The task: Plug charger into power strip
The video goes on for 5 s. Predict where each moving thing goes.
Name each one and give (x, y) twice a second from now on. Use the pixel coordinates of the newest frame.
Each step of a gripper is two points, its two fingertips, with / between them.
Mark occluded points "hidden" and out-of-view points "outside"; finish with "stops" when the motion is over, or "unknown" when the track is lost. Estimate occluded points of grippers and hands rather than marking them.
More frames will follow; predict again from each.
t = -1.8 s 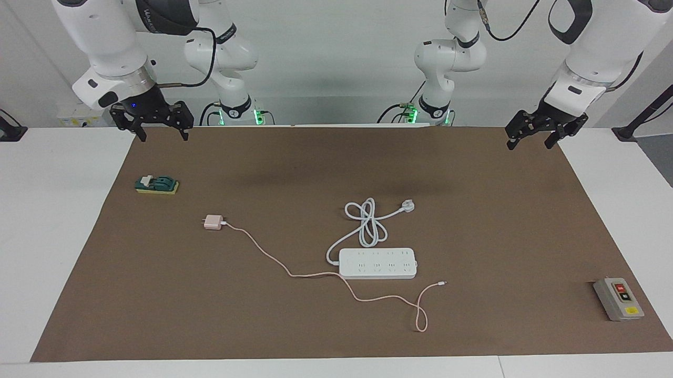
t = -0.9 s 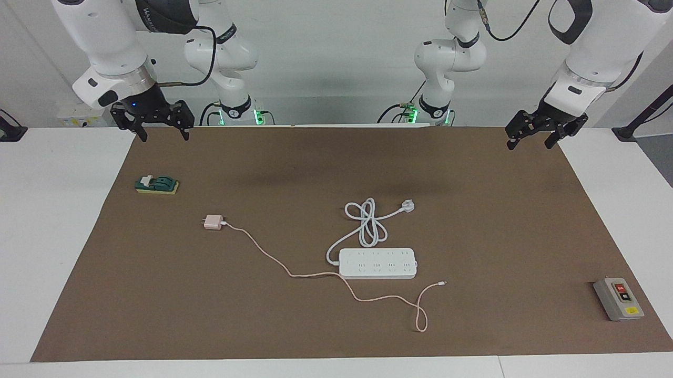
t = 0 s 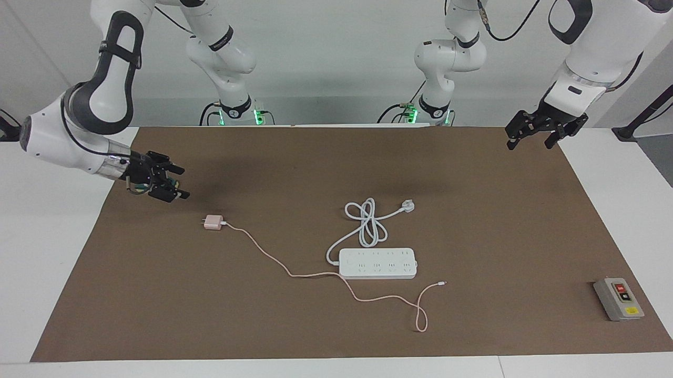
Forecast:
pink charger with cable: (213, 222) (213, 222) (213, 222) (215, 220) (221, 219) (268, 210) (335, 200) (372, 191) (379, 191) stops
robot's left gripper: (512, 146)/(547, 145) (512, 146)/(547, 145) (512, 146)/(546, 145) (498, 148)/(531, 151) (483, 163)/(499, 170) (468, 177)/(471, 190) (441, 183)/(437, 197) (406, 181)/(402, 201) (391, 178)/(388, 197) (387, 176)/(383, 195) (383, 183)/(380, 197)
robot's right gripper: (183, 173)/(188, 195) (201, 197)/(202, 221) (209, 206)/(209, 231) (214, 213)/(214, 232) (217, 216)/(218, 228) (264, 205)/(265, 220) (335, 197)/(336, 212) (368, 187)/(370, 201) (374, 188)/(376, 202) stops

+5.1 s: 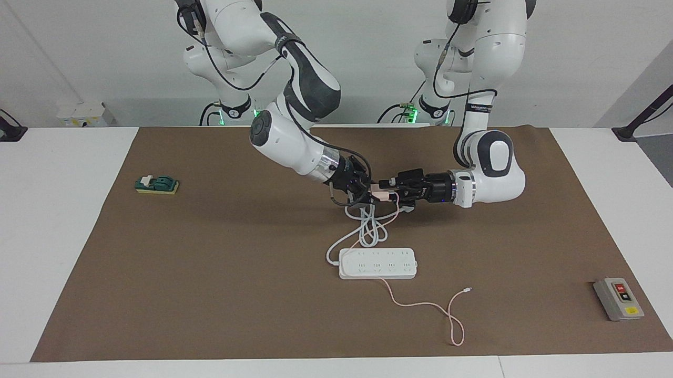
pink charger with cable: (380, 191) (387, 192) (420, 194) (467, 211) (461, 240) (438, 250) (420, 244) (417, 246) (410, 247) stops
robot's left gripper: (382, 185)/(380, 197) (380, 190)/(379, 196) (417, 192)/(418, 199) (464, 207)/(470, 213) (471, 246)/(480, 253) (434, 249)/(441, 257) (418, 238)/(424, 246) (417, 244)/(422, 252) (410, 244)/(415, 252) stops
robot's right gripper: (374, 188)/(376, 202) (375, 187)/(377, 202) (342, 195)/(341, 225) (258, 190)/(269, 213) (174, 175)/(211, 177) (152, 141)/(193, 139) (153, 141)/(192, 140) (154, 141)/(194, 140) stops

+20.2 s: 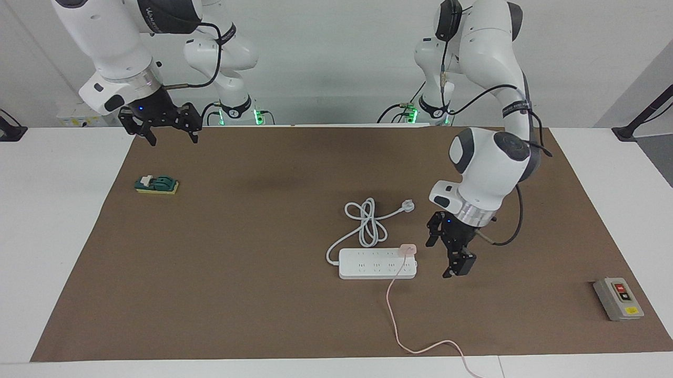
robot's left gripper: (431, 246)/(447, 274) (455, 225)/(475, 253) (480, 179)/(509, 204) (507, 147)/(544, 159) (524, 127)/(557, 128) (536, 126)/(567, 124) (522, 134)/(552, 130) (519, 138)/(549, 134) (516, 139)/(546, 135) (504, 141)/(536, 138) (504, 142)/(537, 139)

